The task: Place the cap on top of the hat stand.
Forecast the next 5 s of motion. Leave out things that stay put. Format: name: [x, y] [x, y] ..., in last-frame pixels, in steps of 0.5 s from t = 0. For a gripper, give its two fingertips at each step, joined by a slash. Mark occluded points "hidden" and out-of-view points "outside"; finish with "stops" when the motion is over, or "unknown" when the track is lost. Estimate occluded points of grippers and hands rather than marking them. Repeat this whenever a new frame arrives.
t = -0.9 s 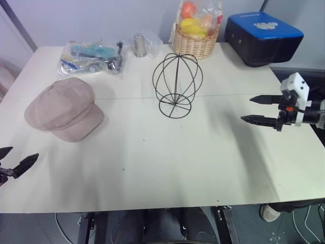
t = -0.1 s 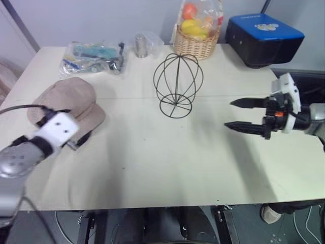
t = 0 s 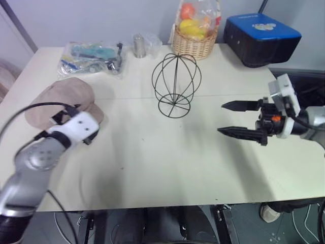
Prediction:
beige cap: [64, 109] [67, 108] [68, 107] [113, 93] [158, 79] [183, 77] [180, 80] [177, 81] [176, 82] [175, 83] [173, 83]
left gripper: [81, 105]/[100, 126] [85, 112]/[96, 124] [79, 105]/[82, 109] [117, 96]/[119, 99] [155, 87]/[155, 90] [171, 88]/[171, 92] [141, 89]/[150, 104] [113, 99]/[126, 119] [113, 93]/[125, 114] [113, 88]/[124, 108] [113, 82]/[123, 102]
right gripper: [221, 106]/[217, 129] [213, 104]/[207, 130] [211, 98]/[205, 128] [221, 97]/[212, 124] [231, 96]/[218, 120] [234, 95]/[219, 118] [216, 97]/[202, 121] [194, 96]/[181, 120] [195, 100]/[184, 122] [196, 104]/[188, 123] [209, 107]/[202, 125]

